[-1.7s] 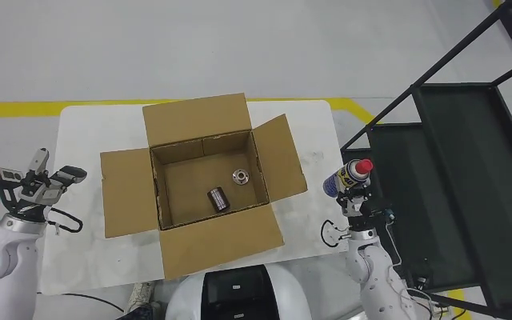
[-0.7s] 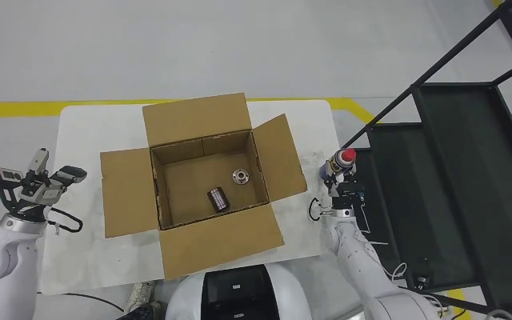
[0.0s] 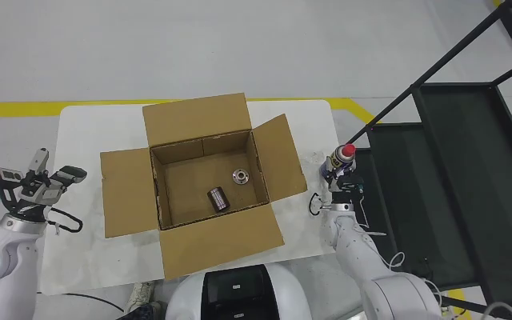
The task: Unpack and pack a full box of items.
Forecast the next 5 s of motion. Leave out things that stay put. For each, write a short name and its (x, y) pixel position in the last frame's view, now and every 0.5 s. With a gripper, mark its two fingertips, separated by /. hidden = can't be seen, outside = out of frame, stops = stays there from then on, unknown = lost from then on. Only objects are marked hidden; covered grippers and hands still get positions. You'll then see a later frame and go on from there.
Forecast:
robot's right gripper: (328, 156)/(348, 157) (321, 161)/(359, 162) (325, 157)/(368, 156) (316, 155)/(367, 145) (270, 174)/(312, 142) (261, 179)/(301, 145) (234, 188)/(266, 149) (207, 203)/(232, 166) (207, 203)/(232, 166) (203, 205)/(228, 170) (196, 205)/(228, 179)

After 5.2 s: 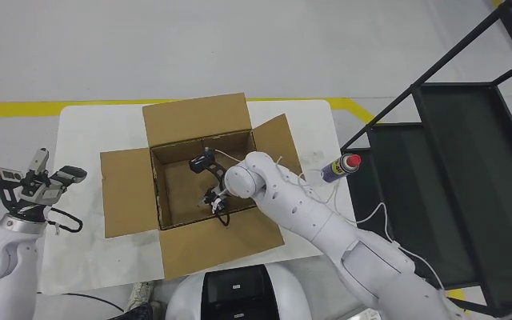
dark metal cylinder: (218, 200) (218, 200) (218, 200) (216, 197) (214, 194) (211, 190) (214, 178) (216, 166) (224, 164) (263, 171) (312, 188)
robot's right gripper: (197, 207)/(230, 183) (190, 201)/(225, 176) (191, 203)/(225, 179) (196, 207)/(232, 187) (199, 208)/(231, 191) (203, 194)/(216, 187) (198, 177)/(211, 168) (209, 171)/(223, 160) (209, 171)/(223, 160) (245, 176)/(256, 162) (312, 198)/(322, 185)

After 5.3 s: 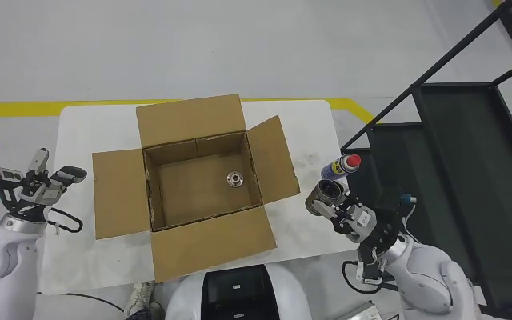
dark metal cylinder: (324, 198) (334, 199) (344, 215) (346, 217) (340, 212) (334, 204) (335, 196) (335, 194) (334, 202) stops
robot's right gripper: (313, 199)/(323, 186) (332, 201)/(342, 188) (339, 218)/(351, 209) (337, 218)/(349, 209) (328, 211)/(341, 205) (325, 202)/(337, 198) (326, 194)/(338, 191) (326, 192)/(339, 190) (317, 201)/(353, 194) (319, 213)/(358, 198) (305, 211)/(347, 186)

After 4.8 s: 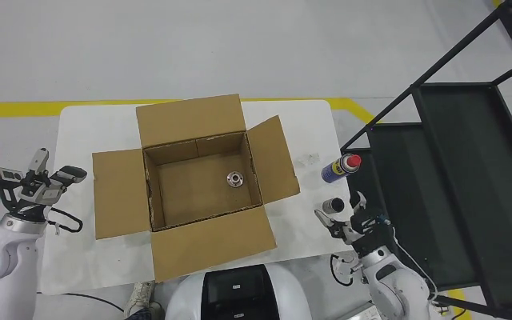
robot's right gripper: (313, 213)/(354, 193) (282, 205)/(321, 172) (264, 203)/(302, 164) (248, 202)/(286, 163) (218, 204)/(250, 166) (217, 200)/(250, 164) (206, 199)/(235, 164) (215, 197)/(236, 173) (223, 190)/(241, 172) (226, 187)/(241, 173) (227, 188)/(241, 174)

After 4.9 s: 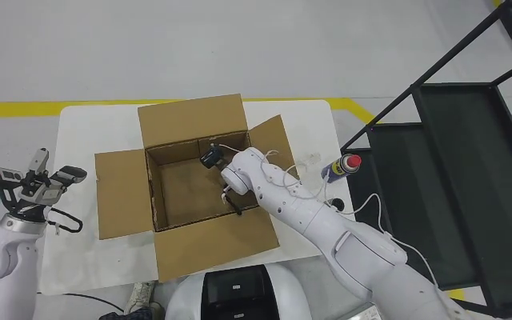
robot's right gripper: (227, 188)/(241, 174) (227, 184)/(235, 177) (224, 180)/(226, 178) (218, 188)/(230, 176) (208, 195)/(237, 168) (217, 189)/(228, 179) (219, 180)/(223, 176) (211, 176)/(216, 172) (216, 177)/(221, 171) stops

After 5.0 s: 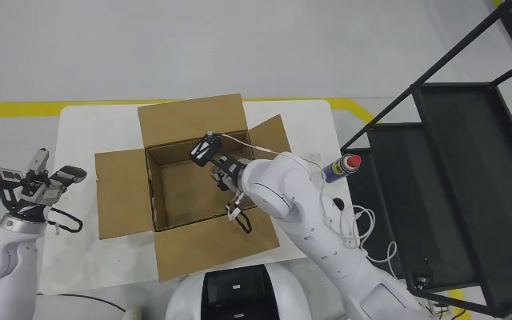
silver metal flange: (220, 171) (248, 173) (286, 185) (303, 183) (313, 188) (314, 203) (314, 218) (313, 231) stops
robot's right gripper: (217, 174)/(222, 169) (244, 173)/(249, 168) (285, 186)/(291, 181) (308, 187)/(314, 183) (310, 183)/(316, 180) (312, 191)/(318, 188) (316, 218)/(321, 215) (309, 236)/(314, 233) (308, 236)/(313, 233) (310, 230)/(314, 228) (298, 231)/(317, 221)

